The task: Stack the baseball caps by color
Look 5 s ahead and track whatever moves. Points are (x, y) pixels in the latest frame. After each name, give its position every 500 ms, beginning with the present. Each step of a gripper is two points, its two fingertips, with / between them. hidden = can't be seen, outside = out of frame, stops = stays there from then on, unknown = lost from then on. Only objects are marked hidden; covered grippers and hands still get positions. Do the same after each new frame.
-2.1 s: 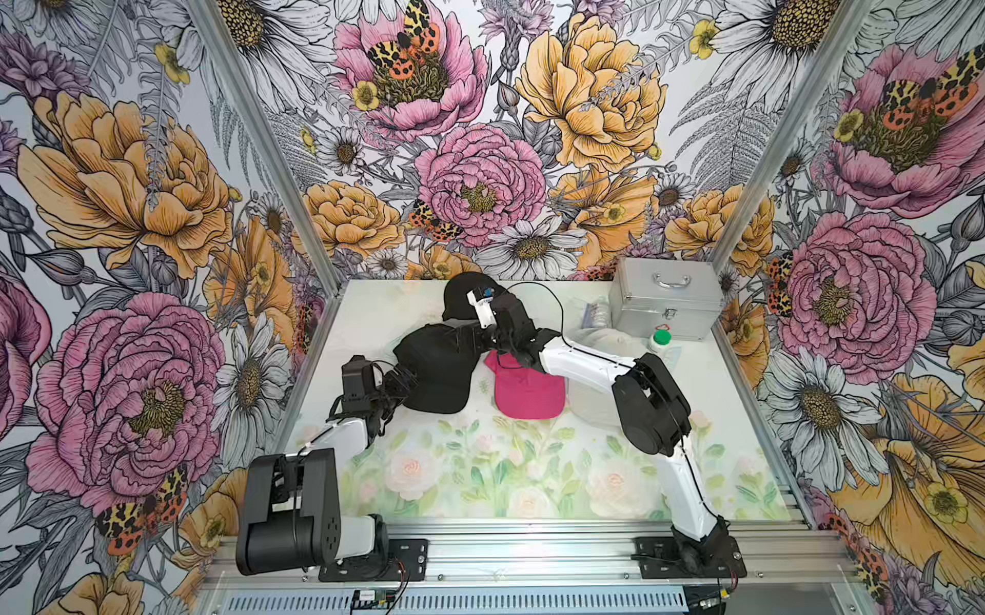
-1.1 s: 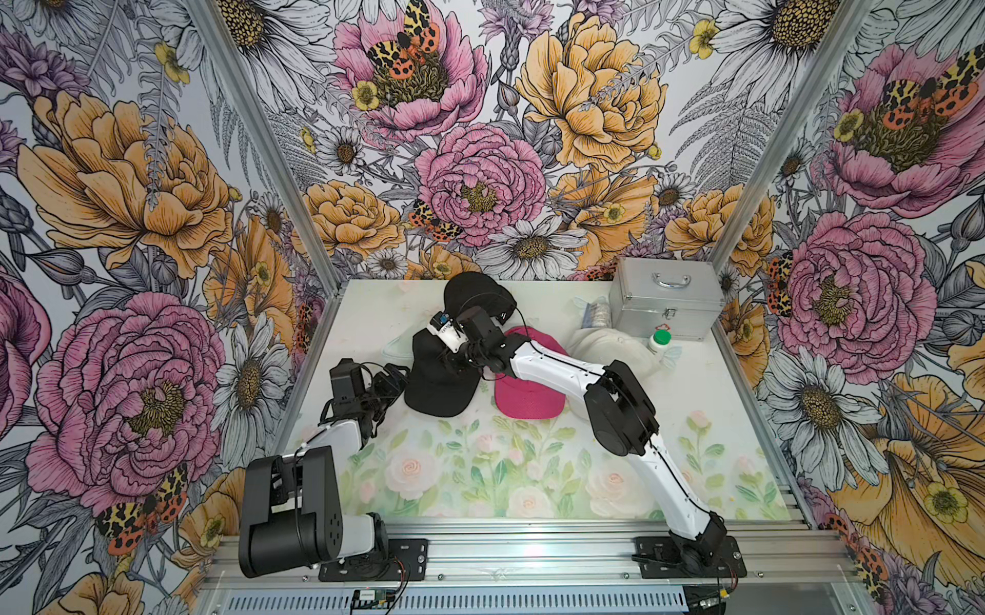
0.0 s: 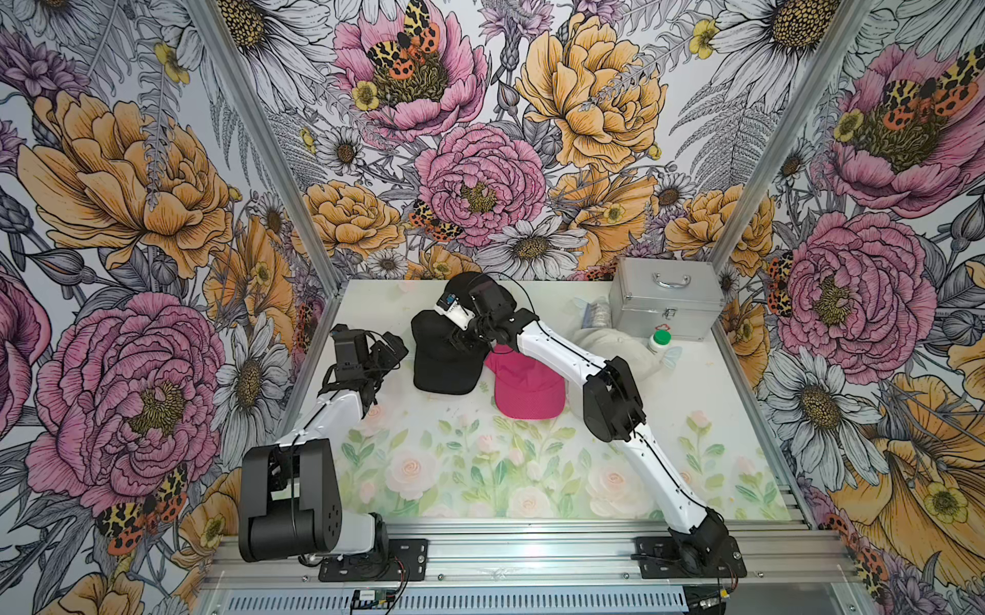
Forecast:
robot's left gripper: (374, 364)/(400, 340) (382, 367)/(409, 344) (395, 364)/(423, 343) (388, 370)/(416, 349) (372, 409)/(396, 380) (374, 416)/(399, 386) (364, 407)/(388, 376) (355, 410)/(378, 378) (364, 407)/(389, 378) (372, 386)/(396, 359) (364, 381)/(389, 355)
robot's right gripper: (442, 343)/(452, 328) (442, 328)/(467, 305) (436, 350)/(463, 330) (426, 363)/(452, 340) (428, 328)/(459, 308) (431, 338)/(460, 317) (478, 302)/(508, 290) (494, 321)/(510, 299) (493, 318)/(500, 299) (493, 296)/(493, 295) (494, 261)/(495, 260)

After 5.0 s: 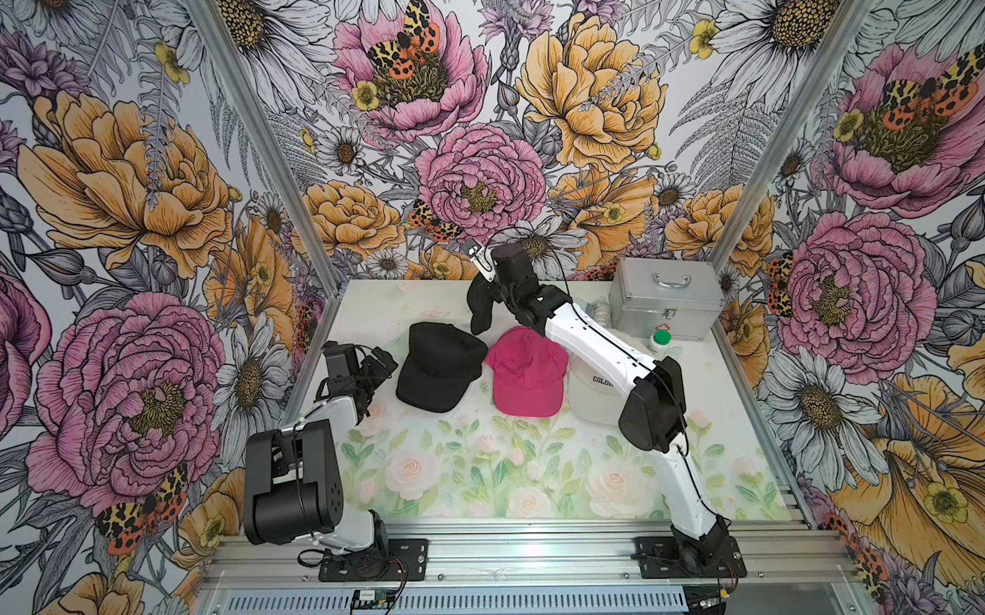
black baseball cap: (488, 298) (492, 304) (505, 318) (525, 341) (530, 336) (525, 332) (520, 327) (523, 317) (513, 318) (486, 317) (490, 317)
robot's left gripper: (364, 381)/(389, 355) (362, 380)/(388, 354) (387, 378)/(412, 355) (402, 389)/(423, 362) (427, 399)/(448, 372) (418, 381)/(438, 355) (458, 347)/(468, 326) (485, 333)/(484, 313) (489, 315)/(488, 312) (456, 315)/(456, 314) (456, 309)/(457, 309)
robot's right gripper: (495, 261)/(496, 260) (517, 265)/(518, 265) (528, 288)/(529, 287) (548, 309)/(549, 309) (544, 301)/(545, 301) (532, 304)/(533, 303) (539, 288)/(540, 287) (545, 277)/(546, 276) (537, 283)/(537, 282) (536, 302)/(569, 283) (544, 298)/(564, 307)

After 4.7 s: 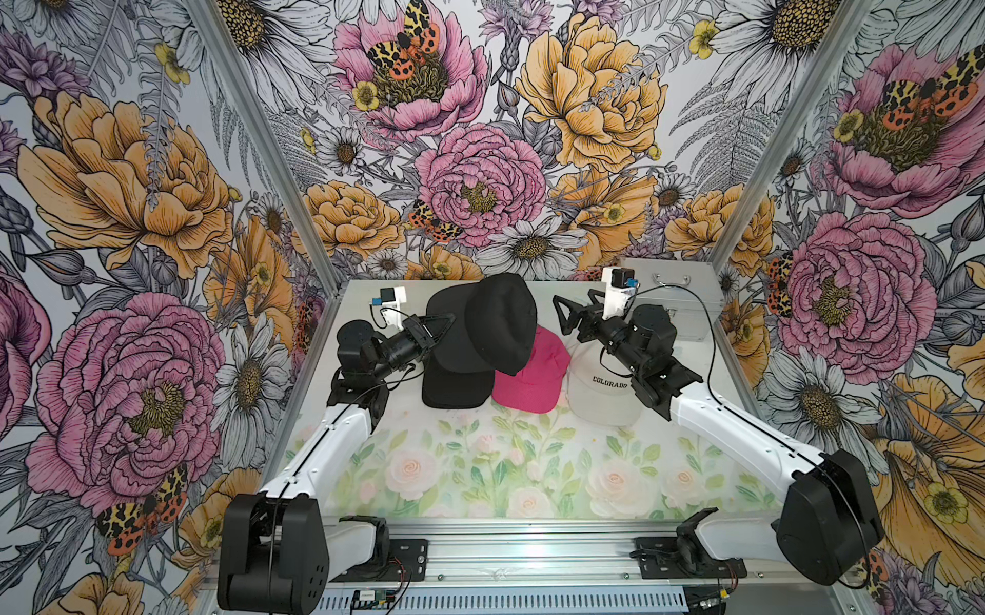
black baseball cap: (485, 323) (494, 314) (492, 313) (489, 313) (486, 312) (486, 314) (487, 320) (503, 310) (522, 352) (522, 377) (523, 401)
robot's left gripper: (454, 317)/(454, 316) (465, 306)/(465, 305) (465, 300)/(465, 299) (464, 306)/(464, 305) (460, 309)/(460, 308) (459, 312)/(460, 311) (460, 317)/(461, 316) (452, 332)/(456, 322) (422, 321)/(448, 324) (498, 344)/(511, 379) (505, 369)/(507, 400)
robot's right gripper: (554, 298)/(587, 292) (542, 294)/(555, 305) (532, 299)/(537, 304) (530, 292)/(532, 293) (522, 289)/(524, 290) (519, 293)/(523, 295) (520, 296)/(520, 297) (517, 292)/(518, 292) (520, 330)/(520, 329) (523, 389)/(523, 388) (530, 399)/(529, 398)

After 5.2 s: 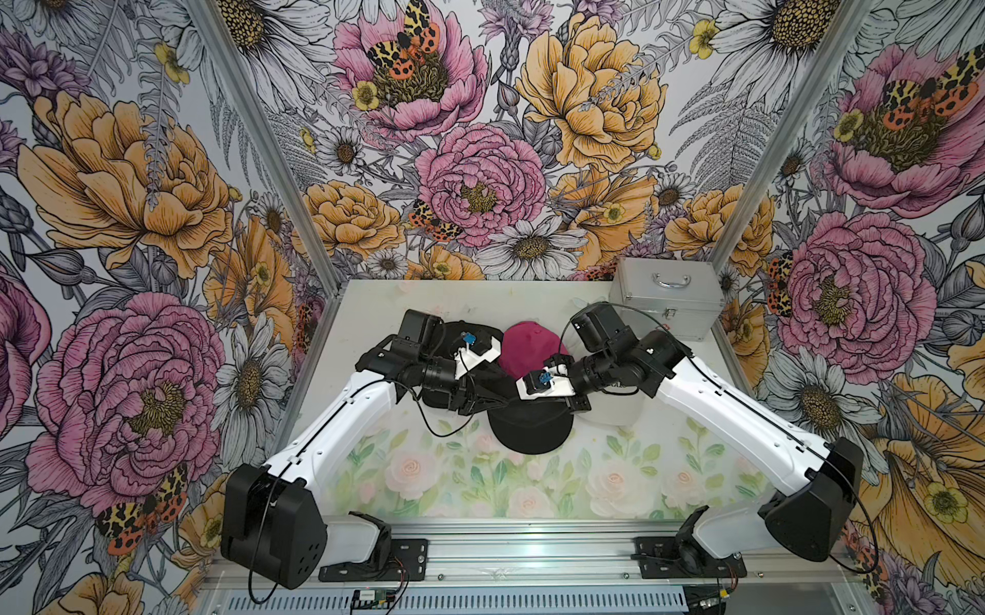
black baseball cap: (523, 409) (509, 404) (490, 395) (473, 358) (462, 360) (459, 360) (456, 360) (454, 361) stops
robot's left gripper: (506, 377)/(507, 403) (491, 388)/(491, 390) (477, 379)/(477, 380) (458, 344)/(459, 345) (436, 330)/(437, 331) (439, 324)/(440, 324) (440, 326)/(441, 326) (417, 327)/(444, 324) (384, 351)/(421, 337) (368, 398)/(398, 373) (377, 399)/(405, 372)
robot's right gripper: (528, 402)/(527, 401) (528, 399)/(525, 388) (532, 385)/(532, 384) (504, 351)/(504, 350) (486, 342)/(486, 342) (484, 342)/(485, 342) (485, 334)/(486, 333) (474, 332)/(489, 325) (474, 325)/(509, 312) (426, 338)/(460, 321) (414, 342)/(448, 327)

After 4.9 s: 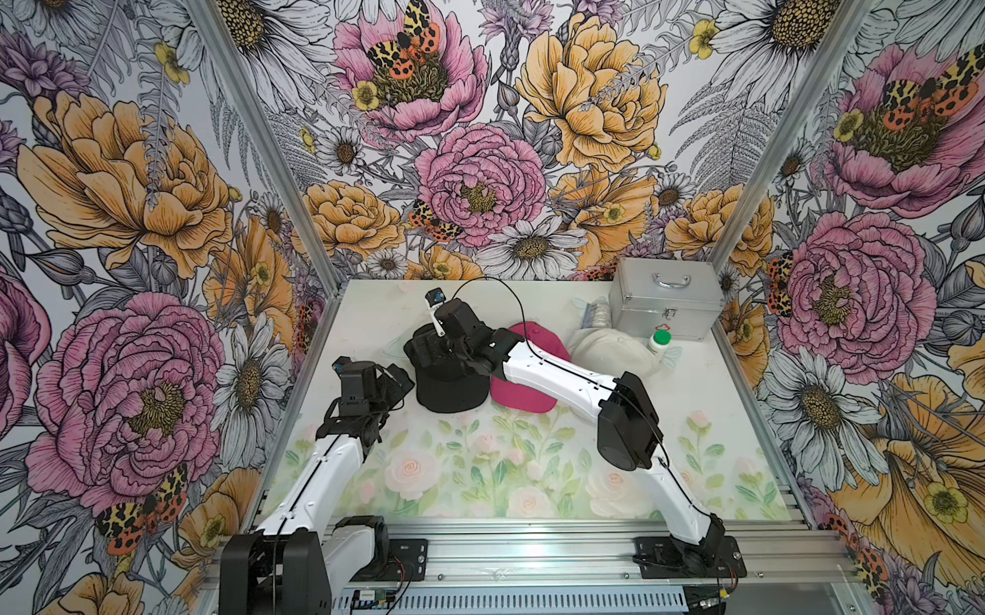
black baseball cap: (453, 367) (453, 367) (452, 367) (451, 365) (451, 367) (451, 367) (451, 367) (450, 363) (450, 351) (458, 337) (459, 335)
black baseball cap: (449, 364) (449, 364) (449, 363) (449, 362) (449, 364) (449, 364) (449, 364) (449, 360) (450, 348) (459, 334) (460, 332)
robot's left gripper: (376, 399)/(404, 372) (396, 402)/(420, 376) (404, 406)/(427, 379) (404, 402)/(425, 376) (397, 402)/(420, 375) (384, 389)/(407, 363) (386, 391)/(409, 366) (393, 400)/(414, 373) (406, 374)/(425, 349) (410, 360)/(427, 335) (361, 360)/(385, 335)
robot's right gripper: (414, 343)/(448, 328) (404, 340)/(438, 324) (397, 341)/(431, 328) (420, 334)/(453, 327) (420, 333)/(455, 322) (441, 336)/(477, 323) (452, 368)/(486, 353) (440, 384)/(475, 372) (432, 368)/(468, 360) (446, 347)/(481, 339) (469, 323)/(508, 312)

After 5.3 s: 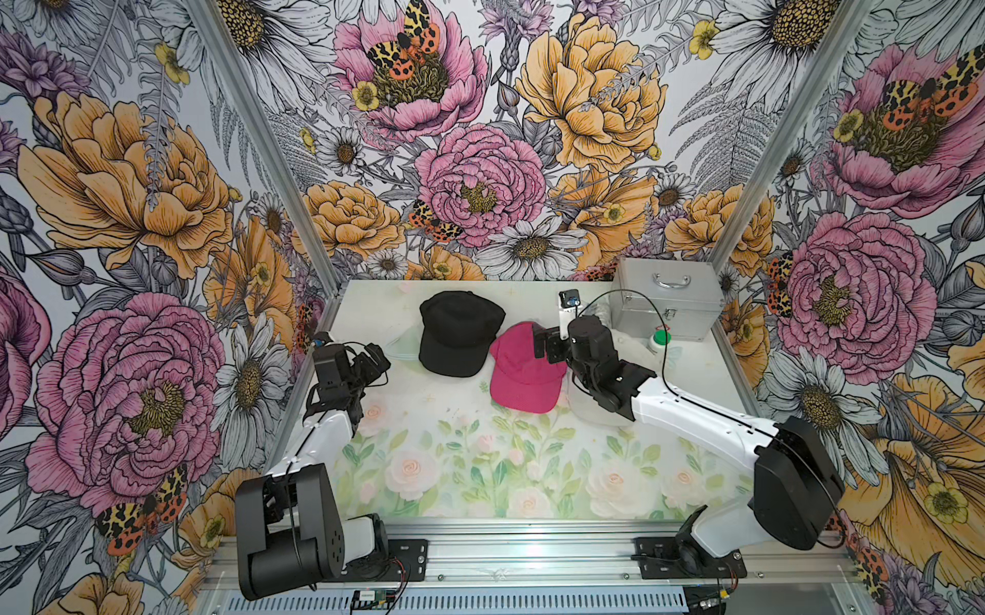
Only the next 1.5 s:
robot's left gripper: (348, 370)/(379, 348) (363, 368)/(400, 360) (375, 359)/(413, 356) (372, 360)/(410, 355)
robot's right gripper: (532, 325)/(572, 316) (676, 342)/(721, 355) (673, 365)/(713, 379) (654, 360)/(692, 368)

